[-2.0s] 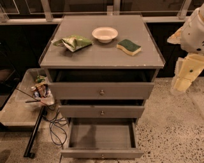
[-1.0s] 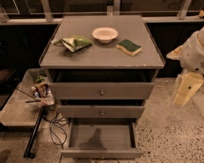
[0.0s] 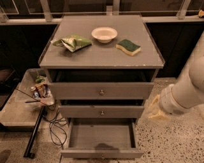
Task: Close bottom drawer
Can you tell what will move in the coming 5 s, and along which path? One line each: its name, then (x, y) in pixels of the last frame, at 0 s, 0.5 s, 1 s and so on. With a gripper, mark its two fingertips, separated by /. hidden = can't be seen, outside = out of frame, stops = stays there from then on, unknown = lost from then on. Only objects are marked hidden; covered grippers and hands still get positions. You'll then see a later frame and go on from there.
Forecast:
robot gripper with yellow fingers: (148, 109)/(149, 117) (144, 114)/(145, 120) (140, 119)/(141, 123) (137, 124)/(139, 127) (137, 130)/(138, 133) (135, 134)/(136, 137) (132, 135)/(133, 138) (128, 139)/(129, 143) (126, 144)/(126, 147) (126, 146)/(126, 149) (125, 148)/(125, 151)

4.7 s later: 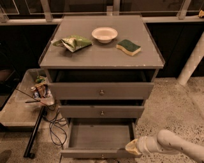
gray wooden drawer with knob: (102, 138) (102, 138) (102, 138) (102, 138) (102, 138) (102, 138) (102, 138) (102, 137) (102, 132) (102, 129) (102, 127)
robot gripper with yellow fingers: (126, 147)/(126, 150) (124, 149)/(125, 152) (123, 152)/(124, 154) (122, 155)/(123, 158) (121, 160)/(121, 162) (121, 160)/(121, 162) (121, 158)/(121, 162) (122, 154)/(120, 162) (121, 147)/(118, 162) (120, 142)/(117, 158) (120, 139)/(118, 150)

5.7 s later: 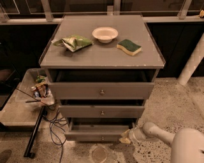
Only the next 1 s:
gray wooden drawer with knob: (102, 125) (102, 121) (102, 119)
robot gripper with yellow fingers: (121, 135)/(120, 140) (124, 129)/(119, 148) (126, 127)/(120, 149)

